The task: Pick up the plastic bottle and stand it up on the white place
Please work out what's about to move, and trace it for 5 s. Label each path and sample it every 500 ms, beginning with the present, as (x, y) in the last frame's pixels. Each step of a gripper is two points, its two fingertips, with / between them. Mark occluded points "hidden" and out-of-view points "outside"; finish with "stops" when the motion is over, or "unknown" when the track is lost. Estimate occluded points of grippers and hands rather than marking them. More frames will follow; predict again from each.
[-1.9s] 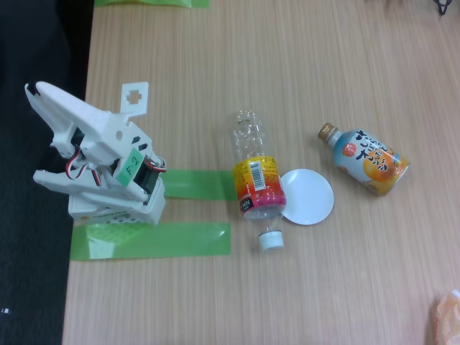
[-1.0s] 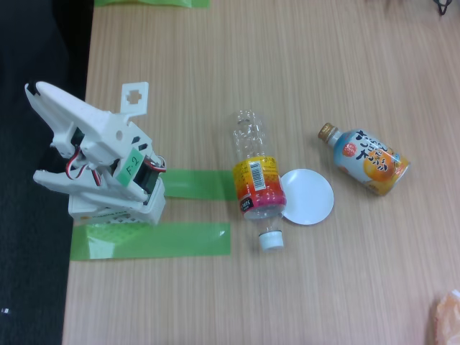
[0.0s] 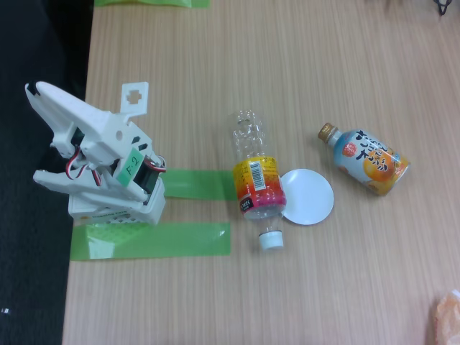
gripper: (34, 84)/(31, 84) (34, 84)/(31, 84) (34, 84)/(31, 84) (34, 84)/(31, 84) (34, 84)/(31, 84) (34, 84)/(31, 84) (34, 84)/(31, 84) (34, 84)/(31, 84) (34, 84)/(31, 84) (36, 84)/(33, 84) (142, 103)/(137, 101)

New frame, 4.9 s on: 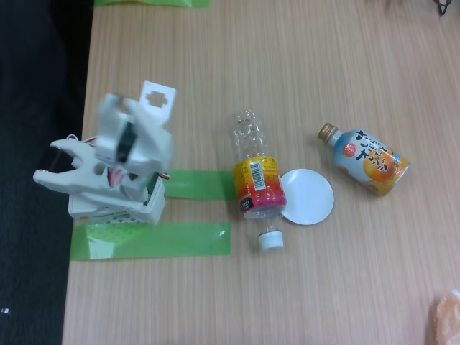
gripper: (119, 98)/(114, 96) (155, 81)/(143, 71) (189, 154)/(185, 115) (219, 163)/(237, 130) (262, 205)/(303, 191) (242, 205)/(280, 196) (237, 209)/(273, 200) (243, 217)/(277, 210) (263, 234)/(297, 229) (260, 241)/(294, 239) (255, 240)/(289, 238)

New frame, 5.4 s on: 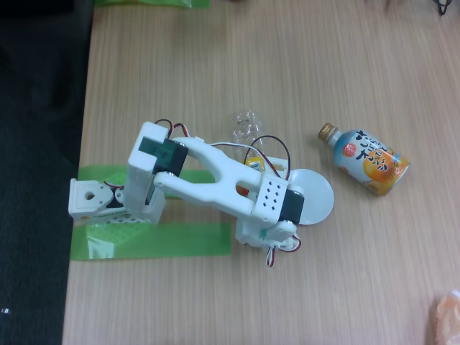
gripper: (247, 243)/(279, 241) (248, 243)/(280, 242) (251, 244)/(283, 243) (249, 248)/(264, 248) (249, 250)/(264, 249) (247, 253)/(262, 253) (247, 254)/(259, 254) (247, 254)/(276, 254) (239, 250)/(267, 250) (252, 249)/(281, 248) (241, 243)/(269, 243)

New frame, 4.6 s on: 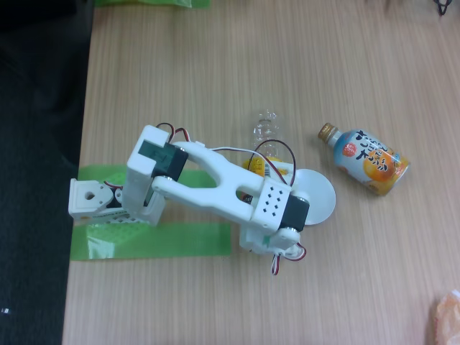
clear plastic bottle with yellow-red label: (263, 177) (263, 177) (258, 176) (258, 174) (286, 147) (285, 106) (303, 104) (318, 112) (315, 150) (301, 146) (287, 156)
gripper: (252, 249)/(281, 248) (241, 243)/(269, 243) (240, 243)/(253, 243) (241, 241)/(253, 241) (276, 217)/(291, 213) (264, 182)/(278, 174) (243, 148)/(251, 133) (302, 152)/(305, 131) (278, 141)/(277, 122) (277, 119)/(274, 103) (273, 125)/(271, 110)

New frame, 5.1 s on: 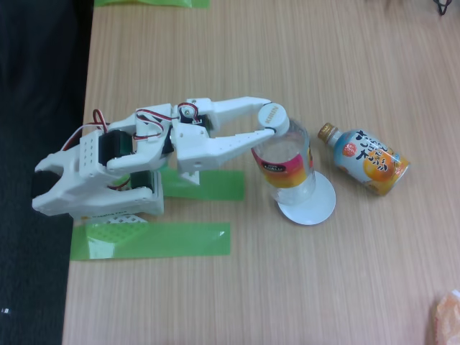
clear plastic bottle with yellow-red label: (285, 158) (292, 159) (299, 159) (305, 160) (307, 160) (306, 161) (305, 162) (311, 162) (318, 162) (325, 162) (326, 162)
gripper: (272, 125)/(270, 109) (297, 117)/(294, 101) (319, 125)/(316, 110) (323, 115)/(320, 99) (322, 127)/(319, 111) (322, 127)/(319, 112) (322, 127)/(319, 112) (330, 127)/(327, 111) (347, 125)/(343, 110) stops

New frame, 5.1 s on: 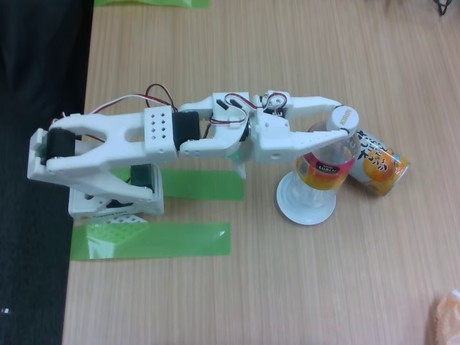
clear plastic bottle with yellow-red label: (326, 162) (329, 172) (339, 164) (340, 162) (340, 162) (342, 158) (329, 161) (322, 167) (318, 173) stops
gripper: (349, 127)/(346, 111) (352, 137)/(349, 122) (356, 127)/(353, 111) (356, 127)/(353, 111) (356, 127)/(353, 111) (354, 124)/(351, 108) (339, 126)/(336, 110) (337, 134)/(335, 118) (336, 142)/(333, 126) stops

